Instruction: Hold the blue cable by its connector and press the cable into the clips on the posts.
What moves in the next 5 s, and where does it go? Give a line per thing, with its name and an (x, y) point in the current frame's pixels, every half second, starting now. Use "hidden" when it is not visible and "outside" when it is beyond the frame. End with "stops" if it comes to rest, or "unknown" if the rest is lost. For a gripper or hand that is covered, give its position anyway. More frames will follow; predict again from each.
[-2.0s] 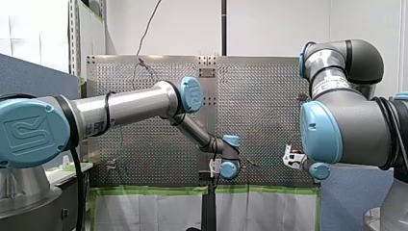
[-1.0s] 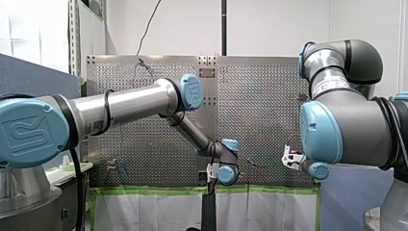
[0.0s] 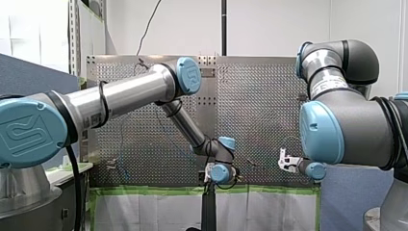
robot's left gripper: (237, 174) (240, 175) (244, 168) (248, 166) (252, 162) (250, 168) (250, 168) (249, 168) (248, 167) (255, 160) (254, 166)

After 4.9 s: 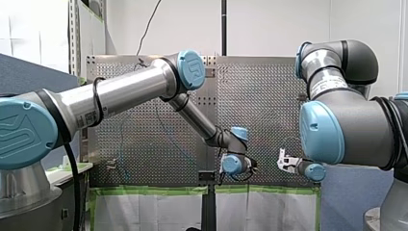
robot's left gripper: (254, 165) (254, 167) (253, 167) (252, 168) (251, 168) (251, 168) (243, 175) (243, 176) (248, 169) (248, 158) (245, 161)
robot's right gripper: (288, 161) (288, 161) (288, 161) (288, 161) (288, 161) (288, 161) (288, 164) (291, 169) (289, 170) (288, 167) (286, 168)

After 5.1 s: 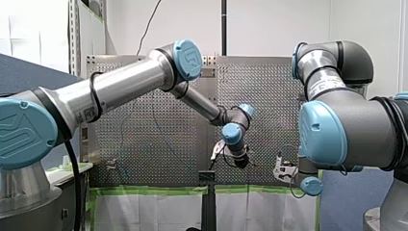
robot's left gripper: (245, 164) (243, 168) (242, 161) (237, 174) (239, 172) (240, 174) (239, 177) (239, 183) (240, 189) (237, 194) (234, 196)

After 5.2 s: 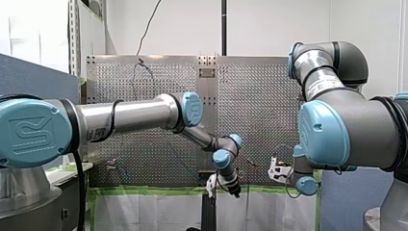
robot's left gripper: (237, 193) (238, 192) (237, 178) (240, 165) (238, 172) (240, 170) (244, 166) (245, 164) (243, 163) (242, 166) (240, 169)
robot's right gripper: (280, 168) (280, 168) (281, 167) (285, 165) (291, 164) (292, 162) (292, 161) (292, 164) stops

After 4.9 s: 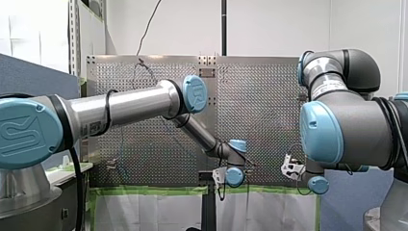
robot's left gripper: (240, 169) (238, 166) (234, 162) (233, 160) (235, 159) (238, 166) (243, 165) (249, 166) stops
robot's right gripper: (293, 165) (293, 160) (295, 154) (295, 150) (296, 151) (294, 152) stops

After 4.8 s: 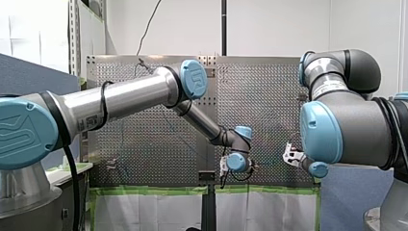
robot's left gripper: (251, 166) (251, 167) (254, 157) (253, 146) (248, 141) (243, 134) (238, 122) (230, 109) (222, 99) (212, 90) (208, 108)
robot's right gripper: (293, 153) (292, 153) (292, 153) (290, 153) (290, 153) (289, 153) (288, 153) (287, 153) stops

